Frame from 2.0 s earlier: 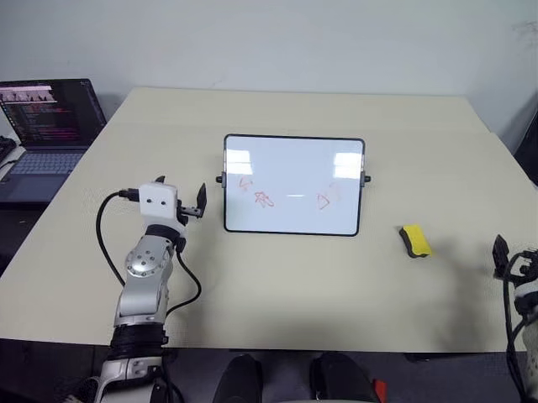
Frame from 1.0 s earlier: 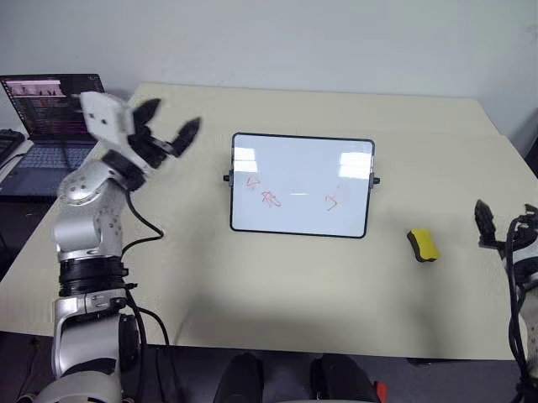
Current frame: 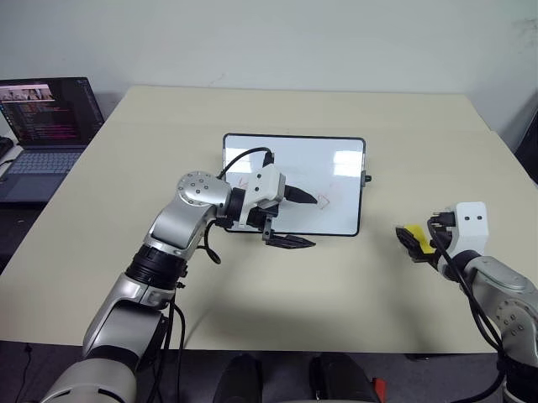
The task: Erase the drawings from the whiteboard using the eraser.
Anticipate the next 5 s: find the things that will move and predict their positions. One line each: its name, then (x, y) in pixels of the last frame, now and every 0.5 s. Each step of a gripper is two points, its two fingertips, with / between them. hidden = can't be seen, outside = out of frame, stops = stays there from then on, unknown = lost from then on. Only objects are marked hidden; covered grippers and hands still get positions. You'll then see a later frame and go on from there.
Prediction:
yellow and black eraser: (415, 241) (415, 241) (415, 241) (416, 239) (393, 207) (287, 186) (265, 184) (244, 182) (245, 184) (245, 182) (249, 183)
left gripper: (318, 201)/(316, 243) (318, 201)/(316, 243) (317, 199)/(317, 242) (306, 201)/(308, 241) (256, 207)/(270, 240) (200, 197)/(221, 224) (200, 201)/(223, 224) (201, 205)/(224, 224) (204, 205)/(227, 226) (206, 207)/(230, 228) (210, 207)/(233, 229)
right gripper: (396, 228)/(435, 216) (400, 228)/(430, 220) (403, 229)/(424, 224) (402, 228)/(423, 223) (369, 197)/(393, 189) (266, 187)/(286, 172) (252, 188)/(268, 173) (237, 188)/(250, 174) (237, 189)/(250, 175) (238, 188)/(250, 174) (242, 188)/(254, 174)

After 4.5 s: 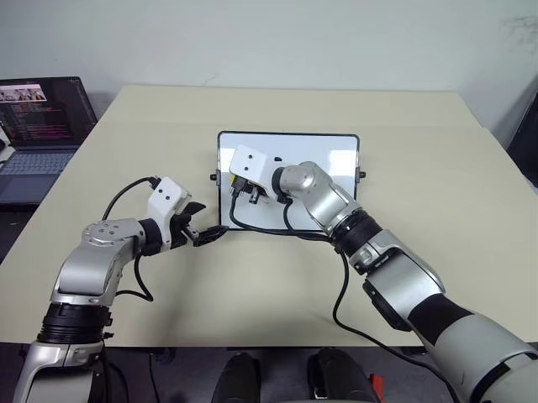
yellow and black eraser: (245, 182) (249, 183) (252, 183) (251, 186) (269, 183) (305, 199) (304, 225) (271, 199) (264, 213) (258, 197) (260, 196)
left gripper: (206, 207)/(230, 228) (210, 207)/(233, 229) (214, 207)/(237, 230) (216, 208)/(238, 230) (218, 210)/(239, 233) (219, 214)/(240, 238) (216, 216)/(237, 239) (213, 217)/(234, 238) (220, 217)/(240, 242) (224, 219)/(243, 244) (224, 222)/(243, 247)
right gripper: (238, 188)/(250, 174) (242, 188)/(254, 174) (246, 189)/(258, 174) (243, 192)/(256, 178) (255, 186)/(272, 172) (285, 198)/(305, 185) (287, 226)/(306, 212) (256, 202)/(273, 188) (257, 219)/(269, 204) (251, 203)/(264, 188) (252, 201)/(265, 186)

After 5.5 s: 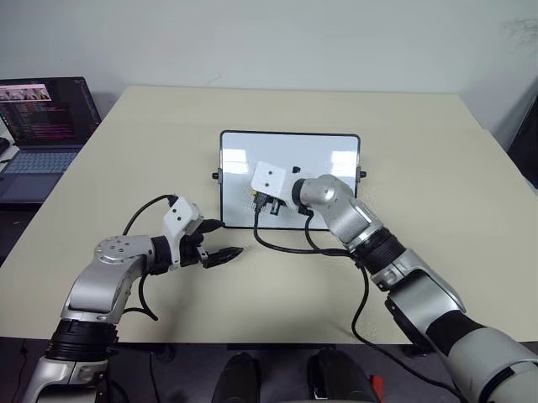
yellow and black eraser: (265, 192) (266, 197) (272, 198) (277, 207) (275, 201) (270, 207) (267, 199) (282, 202) (334, 201) (350, 220) (339, 191)
left gripper: (225, 223)/(244, 249) (225, 223)/(244, 249) (227, 224)/(245, 250) (229, 226)/(246, 251) (229, 226)/(247, 251) (230, 226)/(247, 252) (230, 224)/(247, 250) (233, 221)/(250, 248) (248, 207)/(266, 234) (257, 205)/(273, 234) (257, 208)/(272, 237)
right gripper: (257, 198)/(270, 183) (259, 203)/(272, 188) (265, 204)/(277, 188) (270, 212)/(282, 197) (267, 207)/(280, 192) (262, 212)/(275, 197) (257, 205)/(272, 190) (269, 205)/(286, 191) (314, 196)/(335, 186) (331, 214)/(352, 206) (323, 186)/(342, 178)

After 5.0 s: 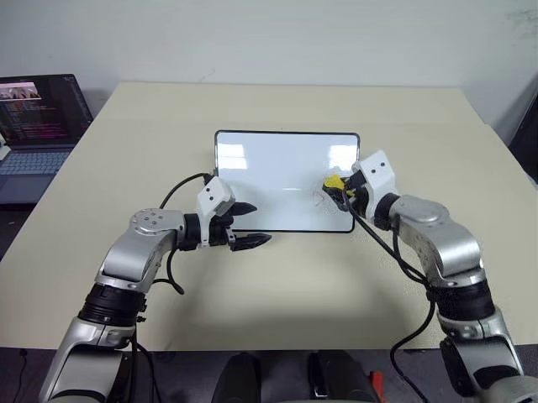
yellow and black eraser: (339, 191) (319, 207) (327, 203) (340, 183) (331, 203) (337, 192) (336, 192) (335, 192) (350, 204) (383, 215) (417, 225)
left gripper: (257, 208)/(272, 237) (256, 210)/(271, 238) (258, 212)/(273, 240) (260, 213)/(274, 242) (260, 214)/(274, 243) (261, 215)/(276, 243) (263, 215)/(277, 244) (264, 216)/(279, 245) (281, 208)/(294, 240) (310, 209)/(319, 245) (338, 210)/(344, 249)
right gripper: (323, 186)/(342, 178) (302, 207)/(320, 195) (311, 202)/(330, 191) (324, 183)/(342, 171) (318, 204)/(335, 191) (323, 195)/(341, 181) (321, 194)/(339, 180) (320, 193)/(337, 180) (332, 201)/(353, 190) (368, 209)/(389, 200) (404, 216)/(425, 210)

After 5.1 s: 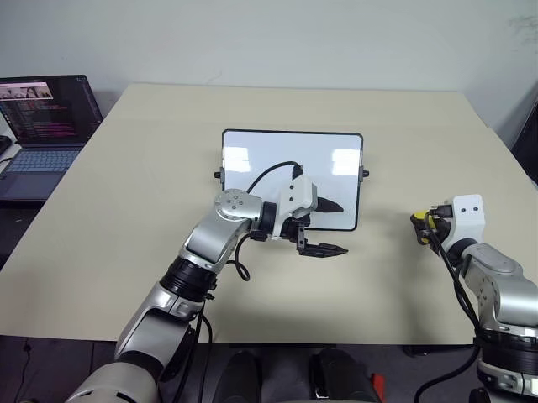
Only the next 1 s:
left gripper: (344, 210)/(349, 250) (298, 208)/(312, 238) (240, 205)/(268, 223)
right gripper: (411, 217)/(432, 212) (396, 225)/(427, 221) (379, 238)/(419, 237)

